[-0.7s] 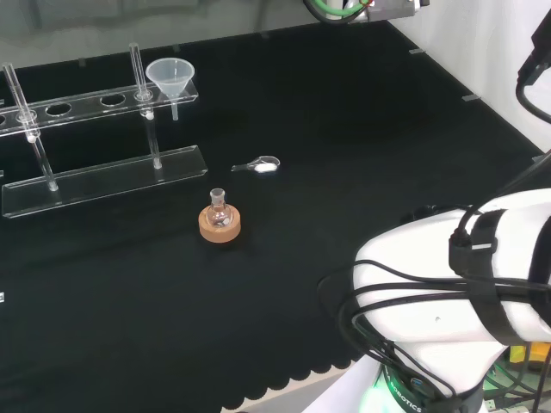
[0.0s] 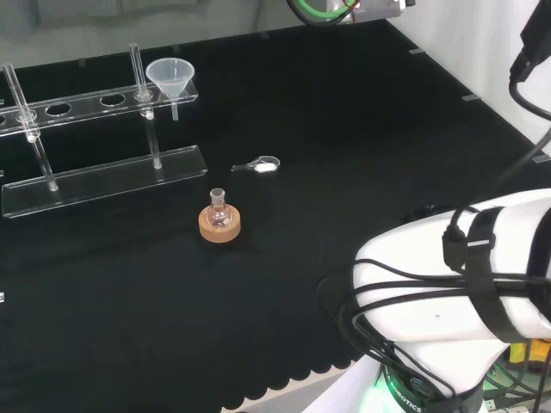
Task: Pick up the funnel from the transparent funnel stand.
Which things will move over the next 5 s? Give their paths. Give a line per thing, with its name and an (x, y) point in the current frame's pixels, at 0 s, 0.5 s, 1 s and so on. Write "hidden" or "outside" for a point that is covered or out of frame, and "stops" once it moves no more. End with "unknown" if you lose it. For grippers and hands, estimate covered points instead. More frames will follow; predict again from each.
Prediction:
robot's hand: outside outside outside outside (161, 8) (160, 33) (155, 43) (155, 62) (157, 66) (157, 69) (159, 75)

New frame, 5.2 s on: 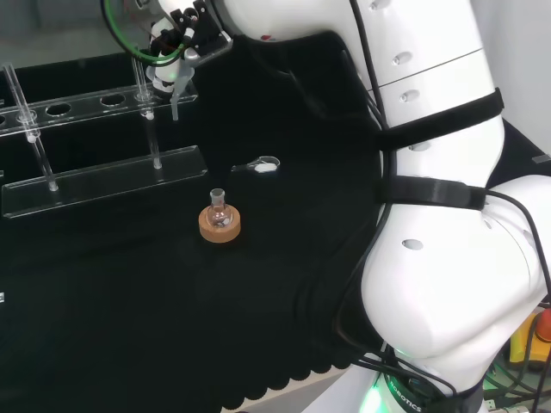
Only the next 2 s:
translucent plastic funnel: (170, 81) (174, 83) (171, 56) (168, 26) (166, 7)
robot's hand: (159, 77) (174, 82) (175, 68) (164, 25) (171, 22)

